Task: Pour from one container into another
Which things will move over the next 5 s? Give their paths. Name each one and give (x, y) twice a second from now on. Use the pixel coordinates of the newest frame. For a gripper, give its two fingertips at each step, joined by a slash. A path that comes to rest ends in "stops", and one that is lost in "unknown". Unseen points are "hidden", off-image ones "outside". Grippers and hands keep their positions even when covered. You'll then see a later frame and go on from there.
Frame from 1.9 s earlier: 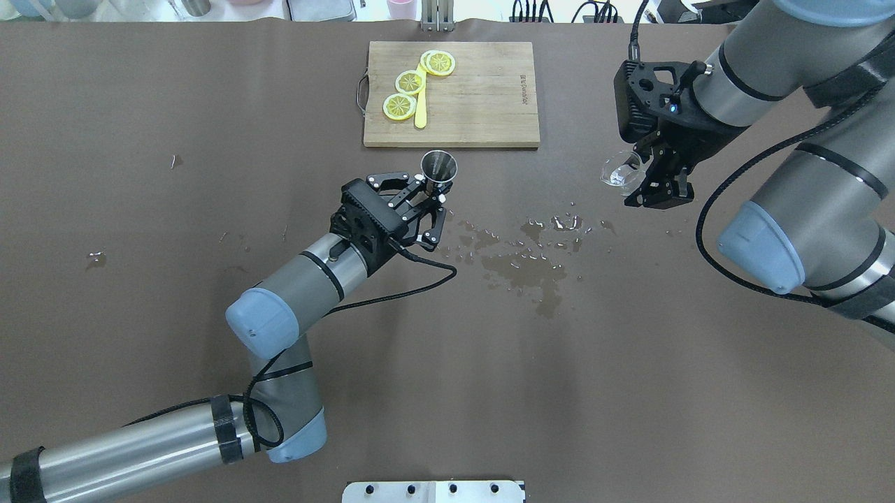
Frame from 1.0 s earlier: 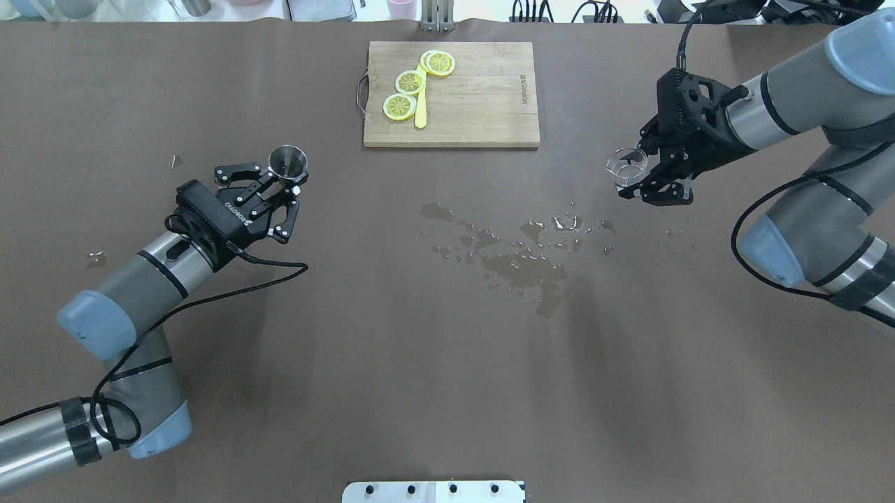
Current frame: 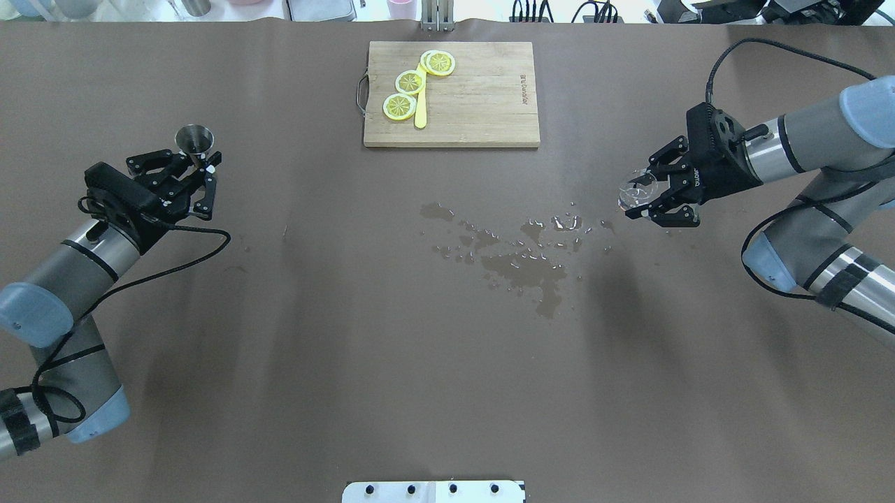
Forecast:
steel jigger: (204, 155) (154, 162) (116, 171) (91, 185) (67, 199) (51, 212) (57, 224) (62, 233) (67, 238) stops
small clear glass cup: (638, 193) (643, 216) (643, 242) (639, 245) (634, 248) stops
robot's left gripper: (208, 146)/(220, 154) (168, 156)/(181, 160) (123, 164)/(137, 165) (75, 170)/(89, 168) (60, 187)/(74, 183) (53, 200)/(66, 196) (57, 213)/(70, 209) (61, 218)/(74, 214) (65, 225)/(78, 221) (67, 226)/(82, 222) (46, 235)/(99, 221)
robot's right gripper: (628, 215)/(627, 189) (635, 233)/(633, 208) (637, 257)/(634, 233) (637, 268)/(633, 243) (634, 268)/(630, 243) (624, 262)/(621, 237) (623, 263)/(620, 233) (628, 270)/(623, 224) (626, 268)/(620, 221) (626, 260)/(620, 212) (638, 234)/(634, 187)

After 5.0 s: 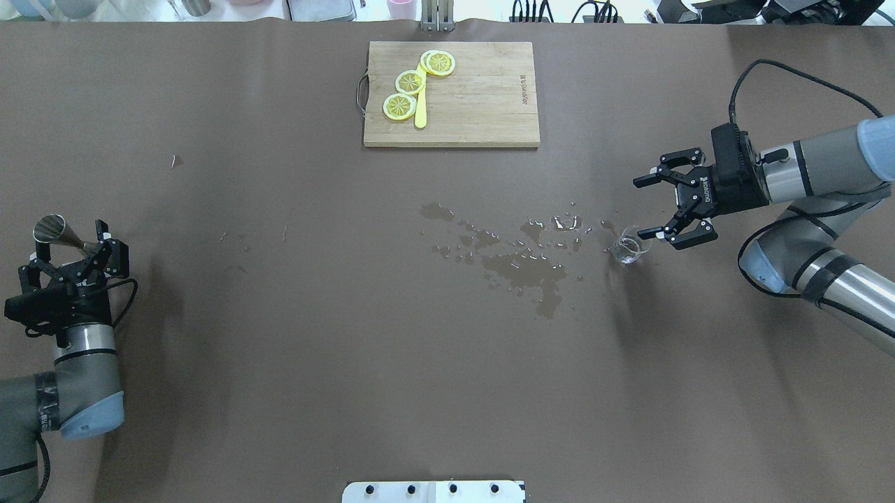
robot's left gripper: (47, 235)/(99, 221) (26, 236)/(84, 221) (15, 244)/(78, 233) (7, 234)/(77, 225) (103, 216)/(179, 217) (162, 170)/(232, 190) (126, 94)/(181, 139) outside/(39, 106) outside outside outside
robot's right gripper: (637, 235)/(633, 188) (648, 203)/(651, 157) (648, 178)/(661, 139) (692, 148)/(719, 118) (789, 118)/(833, 98) outside outside outside stops

